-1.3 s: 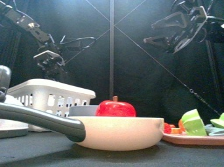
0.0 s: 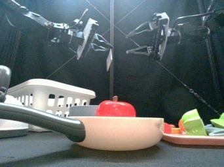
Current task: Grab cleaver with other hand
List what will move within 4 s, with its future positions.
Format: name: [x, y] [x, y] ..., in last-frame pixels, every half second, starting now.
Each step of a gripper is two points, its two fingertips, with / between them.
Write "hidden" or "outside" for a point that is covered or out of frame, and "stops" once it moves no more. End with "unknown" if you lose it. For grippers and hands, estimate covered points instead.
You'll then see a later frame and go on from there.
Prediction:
toy cleaver with dark handle: [110, 58] [115, 48] [119, 48] [122, 49] [123, 50] [124, 53] [127, 55] [129, 54] [128, 54]
robot's left gripper: [109, 50]/[113, 43] [107, 41]/[111, 33] [111, 40]/[115, 32] [112, 44]/[116, 35] [113, 45]/[116, 37] [114, 48]/[118, 39] [116, 50]/[120, 42] stops
robot's right gripper: [128, 36]/[128, 52] [142, 33]/[144, 49] [152, 39]/[156, 52] [147, 42]/[149, 53] [142, 49]/[146, 59] [139, 45]/[143, 55] [136, 45]/[140, 54] [134, 52]/[138, 58] [135, 53]/[138, 56]

